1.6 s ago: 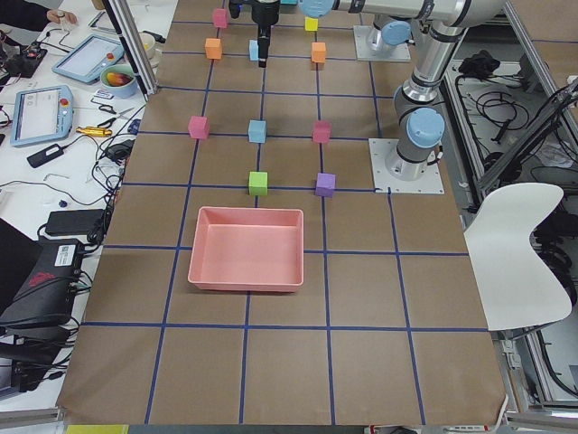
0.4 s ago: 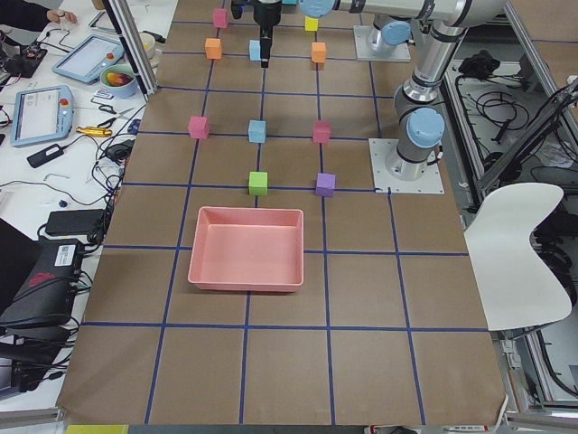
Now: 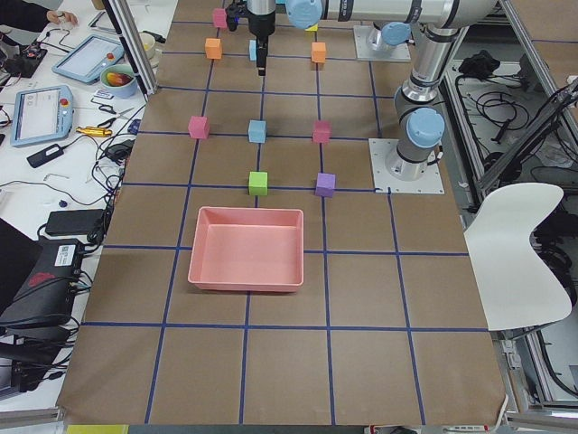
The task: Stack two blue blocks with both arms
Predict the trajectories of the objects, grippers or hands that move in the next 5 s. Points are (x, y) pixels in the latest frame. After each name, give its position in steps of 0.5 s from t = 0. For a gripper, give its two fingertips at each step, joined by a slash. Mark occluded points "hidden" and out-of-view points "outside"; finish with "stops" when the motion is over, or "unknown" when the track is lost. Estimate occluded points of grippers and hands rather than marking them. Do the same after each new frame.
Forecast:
light blue block: (256, 131) (256, 131) (256, 131) (256, 131) (256, 131) (256, 131) (256, 129) (251, 120) (247, 110) (249, 103) (252, 96)
light blue block: (256, 50) hidden hidden (256, 50) (256, 50) (256, 50) (259, 53) (271, 68) (283, 84) stops
left gripper: (261, 75)/(261, 70) (253, 99)/(253, 92) (245, 122)/(245, 115) (248, 134)/(248, 126) (251, 136)/(251, 128) (252, 136)/(254, 128) (253, 134)/(255, 125) (249, 124)/(250, 116) (244, 115)/(245, 107) (246, 108)/(247, 99) (249, 101)/(250, 92)
right gripper: outside outside (252, 39)/(252, 33) (252, 48)/(252, 40) (254, 51)/(254, 44) (257, 53)/(257, 46) (261, 58)/(261, 50) (271, 72)/(271, 65) (280, 87)/(280, 79) (279, 86)/(279, 79) (276, 84)/(276, 76)

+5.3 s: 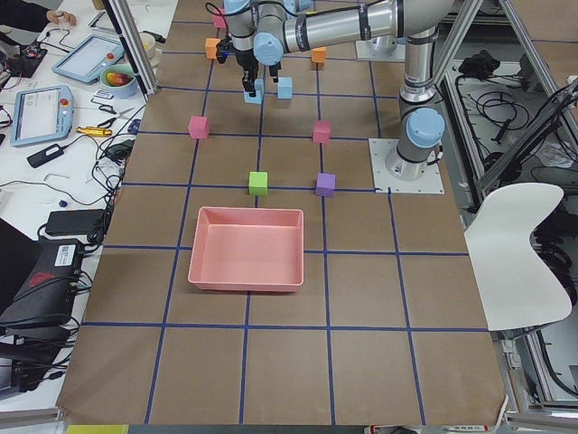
light blue block: (254, 91) (266, 81) (279, 70) (283, 69) (284, 72) stops
left gripper: (251, 96)/(252, 88) (265, 85)/(265, 77) (278, 74)/(279, 67) (283, 72)/(283, 65) (284, 75)/(284, 68) (284, 78)/(284, 71) (284, 79)/(284, 71) (284, 80)/(284, 71) (282, 80)/(282, 71) (272, 75)/(272, 68) (267, 72)/(267, 66)
right gripper: (275, 82)/(275, 75) (274, 64)/(274, 57) (274, 46)/(274, 39) outside outside outside outside outside outside outside outside

